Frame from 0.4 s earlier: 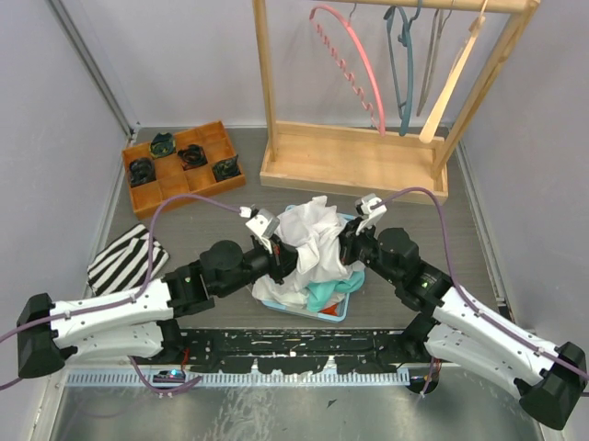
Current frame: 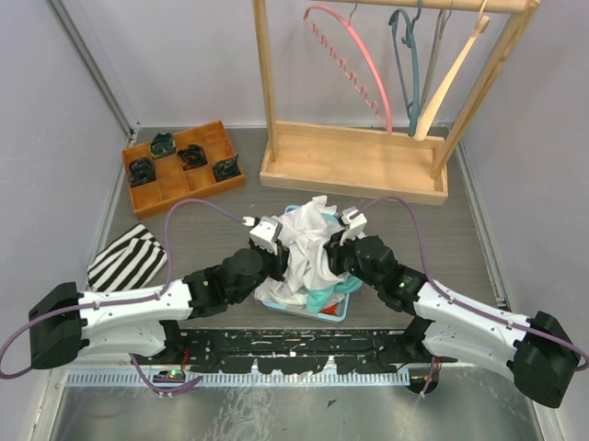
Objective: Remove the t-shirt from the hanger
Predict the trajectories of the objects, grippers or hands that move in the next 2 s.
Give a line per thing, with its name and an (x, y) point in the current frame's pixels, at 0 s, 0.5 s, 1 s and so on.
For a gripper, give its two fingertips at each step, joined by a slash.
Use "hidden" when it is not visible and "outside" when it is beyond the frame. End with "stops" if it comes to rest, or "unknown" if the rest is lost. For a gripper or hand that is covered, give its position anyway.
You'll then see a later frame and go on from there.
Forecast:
robot's left gripper: (293, 249)/(293, 249) (291, 254)/(294, 255) (268, 247)/(290, 258) (237, 241)/(265, 255) (216, 246)/(245, 254)
robot's right gripper: (316, 252)/(316, 252) (314, 255)/(321, 253) (327, 253)/(340, 248) (346, 247)/(363, 242) (382, 237)/(413, 244)

